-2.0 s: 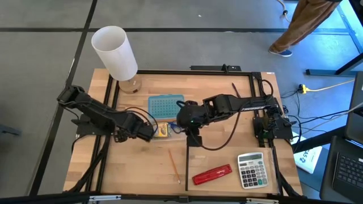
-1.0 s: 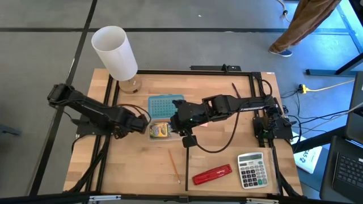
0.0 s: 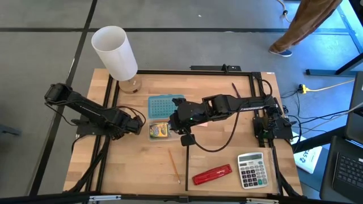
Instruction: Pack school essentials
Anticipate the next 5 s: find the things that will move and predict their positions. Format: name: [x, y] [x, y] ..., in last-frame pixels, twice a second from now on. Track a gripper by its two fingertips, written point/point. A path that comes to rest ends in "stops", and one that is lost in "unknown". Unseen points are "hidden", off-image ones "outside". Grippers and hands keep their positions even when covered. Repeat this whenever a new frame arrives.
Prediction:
robot's left gripper: [125, 135]/[137, 128] [125, 134]/[136, 128] [127, 133]/[135, 127] [128, 132]/[134, 128] [129, 131]/[132, 129] [129, 132]/[132, 131] [129, 131]/[133, 130] [132, 130]/[136, 130] [136, 129]/[139, 130] [143, 125]/[144, 128] [152, 119]/[152, 122]

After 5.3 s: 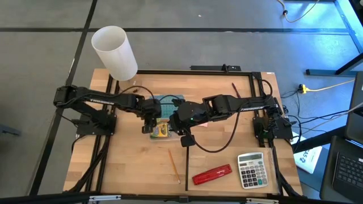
robot's left gripper: [156, 120]/[156, 123] [157, 121]/[157, 124] [157, 121]/[157, 124] [157, 120]/[157, 123] [157, 120]/[156, 123] [157, 120]/[156, 124] [157, 118]/[156, 125] [161, 111]/[162, 119] [159, 122]/[161, 130] [156, 144]/[154, 152] [160, 149]/[157, 158]

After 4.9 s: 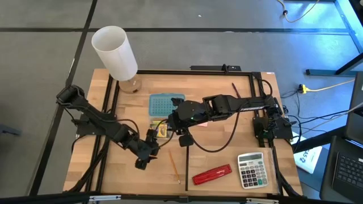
robot's left gripper: [160, 149]/[157, 158] [161, 148]/[158, 157] [162, 148]/[158, 157] [160, 151]/[157, 159] [164, 150]/[160, 158] [167, 156]/[162, 163] [172, 156]/[167, 163] [172, 153]/[166, 159] [174, 155]/[168, 160] stops
robot's right gripper: [167, 130]/[166, 123] [178, 140]/[176, 134] stops

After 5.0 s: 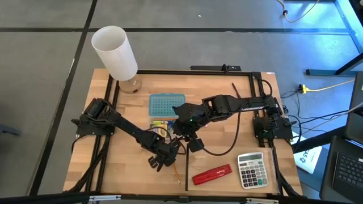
orange pencil: [174, 166] [174, 166] [174, 166] [174, 166] [174, 166] [174, 166] [174, 165] [174, 164] [173, 163] [169, 158] [168, 151]
robot's left gripper: [173, 156]/[167, 161] [173, 156]/[168, 161] [173, 156]/[168, 160] [170, 154]/[164, 159] [170, 155]/[166, 157] [169, 156]/[168, 157] [168, 156]/[167, 157] [168, 156]/[167, 157] [164, 155]/[164, 155] [161, 151]/[161, 152] [158, 145]/[158, 146]

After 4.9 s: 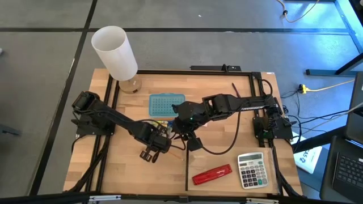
orange pencil: [168, 151] [166, 151] [161, 156] [157, 159] [155, 153] [157, 144] [161, 135] [164, 128] [166, 121] stops
robot's left gripper: [159, 146]/[159, 146] [157, 148]/[157, 149] [152, 153]/[152, 154] [148, 156]/[148, 157] [145, 151]/[145, 152] [146, 143]/[146, 144] [149, 139]/[149, 140] [154, 130]/[154, 131] [158, 121]/[158, 122] stops
robot's right gripper: [175, 140]/[172, 133] [174, 140]/[172, 134] [174, 140]/[172, 134] [174, 140]/[172, 133] [174, 140]/[172, 133] [174, 140]/[172, 133] [174, 140]/[172, 133] [176, 131]/[174, 124] [177, 126]/[177, 119] stops

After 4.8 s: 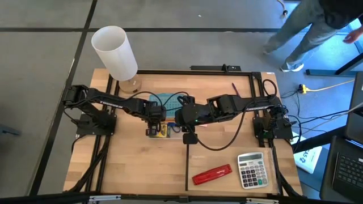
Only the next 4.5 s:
robot's left gripper: [158, 122]/[158, 123] [157, 122]/[157, 123] [158, 121]/[159, 124] [163, 120]/[163, 123] [162, 122]/[162, 126] [160, 118]/[160, 122] [160, 117]/[161, 121] [160, 112]/[161, 116] [160, 110]/[161, 114] [161, 105]/[163, 109]
robot's right gripper: [175, 126]/[175, 119] [175, 126]/[175, 119] [175, 126]/[175, 119] [175, 127]/[175, 121] [202, 111]/[205, 106] [227, 99]/[232, 96] [232, 100]/[237, 98] stops

